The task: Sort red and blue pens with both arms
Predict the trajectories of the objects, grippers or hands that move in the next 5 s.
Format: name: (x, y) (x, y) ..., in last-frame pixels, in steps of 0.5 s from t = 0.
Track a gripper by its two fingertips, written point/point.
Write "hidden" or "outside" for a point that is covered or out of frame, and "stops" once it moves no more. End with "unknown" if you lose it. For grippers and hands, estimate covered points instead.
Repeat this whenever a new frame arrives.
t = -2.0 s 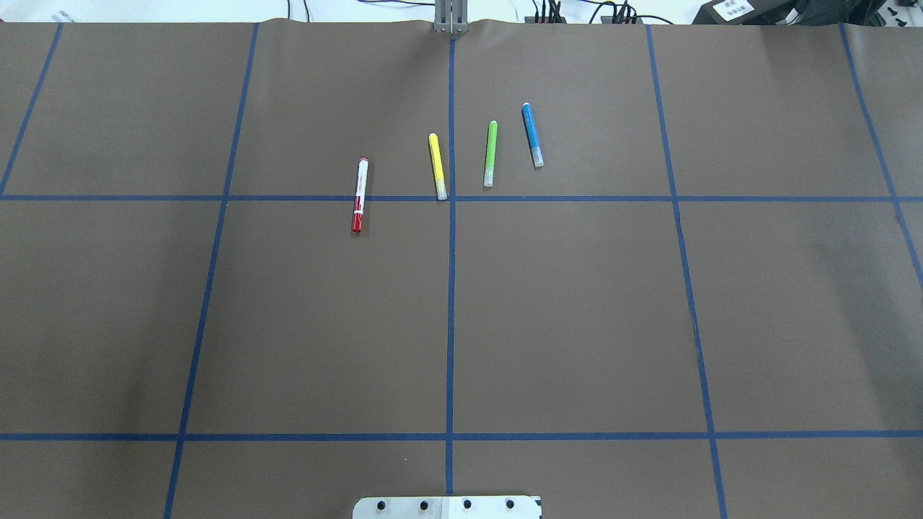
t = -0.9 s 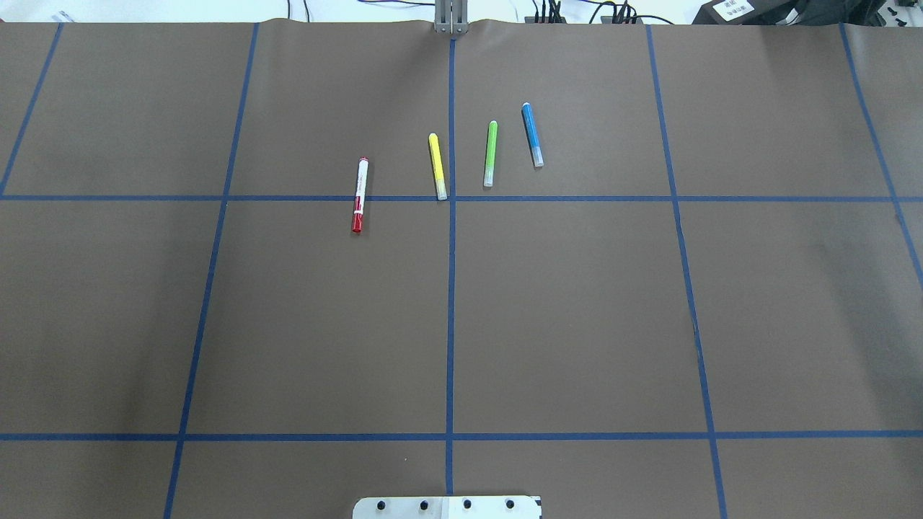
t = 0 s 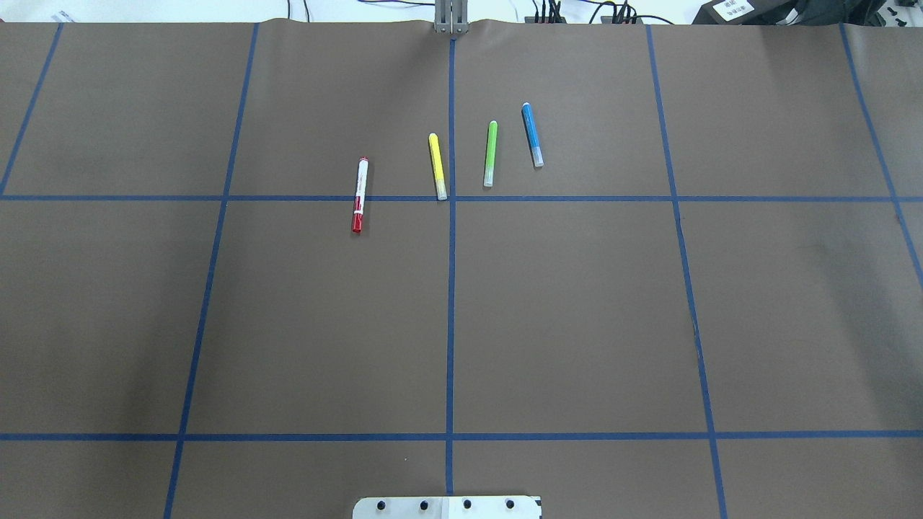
robot's left gripper: outside outside outside (96, 114)/(149, 130) (228, 130)/(280, 138) (317, 154)/(366, 159) (338, 183)/(385, 189) (333, 195)/(379, 199) (338, 206)/(385, 209) (342, 211)/(379, 213) (346, 213)/(373, 214)
robot's right gripper: outside outside outside (896, 164)/outside (876, 169)/outside (861, 170)/(915, 160) (848, 171)/(902, 161) stops

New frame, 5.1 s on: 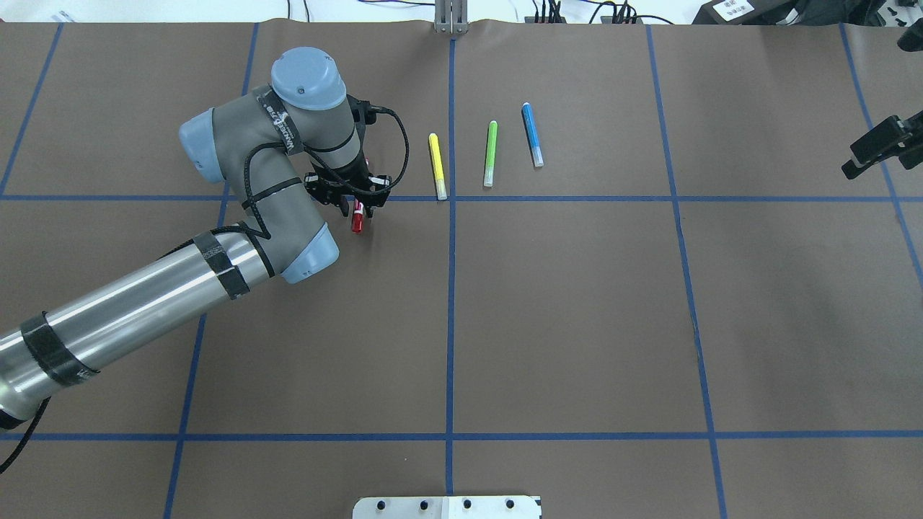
red and white marker: (361, 196) (361, 195) (308, 169) (252, 141) (236, 133) (222, 125) stops
robot's left gripper: (347, 213)/(372, 215) (355, 213)/(363, 213) (316, 182)/(326, 182) (248, 162)/(257, 162) (221, 149)/(230, 149) (218, 148)/(228, 148) stops
robot's right gripper: (848, 174)/(902, 165) (848, 173)/(902, 164) (836, 168)/(889, 157) (715, 157)/(769, 150) (605, 152)/(658, 148) (585, 154)/(636, 156) (579, 162)/(628, 167) (564, 162)/(614, 169) (555, 156)/(604, 155) (548, 153)/(596, 148) (525, 148)/(572, 141)

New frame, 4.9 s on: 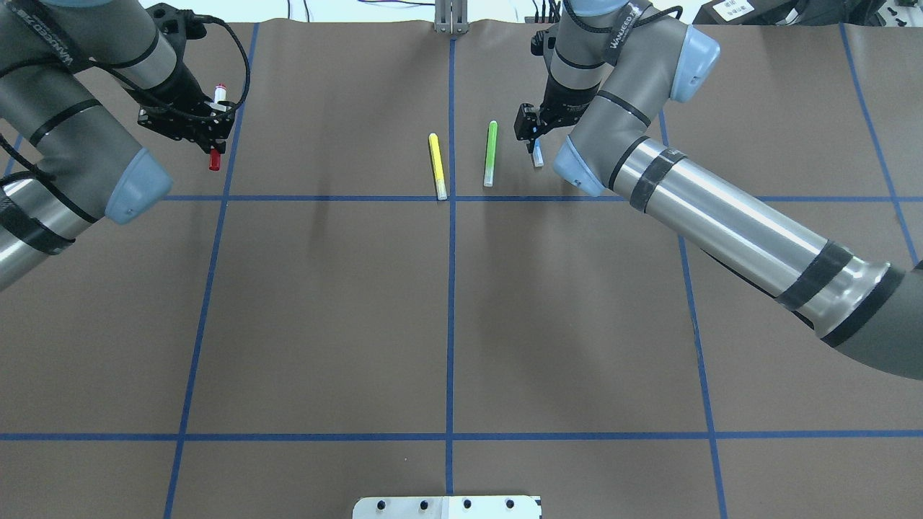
red and white marker: (218, 128) (218, 128) (218, 128) (218, 127) (218, 127) (216, 125) (215, 123) (183, 127) (142, 132) hidden hidden
blue marker: (532, 136) (532, 136) (532, 136) (532, 136) (532, 136) (538, 124) (545, 112) (641, 125) (764, 144) hidden hidden
robot's left gripper: (214, 152)/(223, 151) (214, 152)/(224, 151) (214, 151)/(224, 150) (215, 151)/(224, 150) (215, 150)/(224, 150) (215, 150)/(224, 150) (213, 148)/(223, 148) (201, 138)/(210, 138) (144, 155)/(154, 155) outside/(4, 191) outside
robot's right gripper: (531, 150)/(578, 143) (519, 151)/(565, 143) (521, 154)/(561, 147) (527, 155)/(555, 150) (533, 155)/(549, 152) (535, 154)/(544, 152) (537, 134)/(545, 133) (615, 137)/(625, 135) (771, 166)/(781, 162) (883, 226)/(894, 222) outside

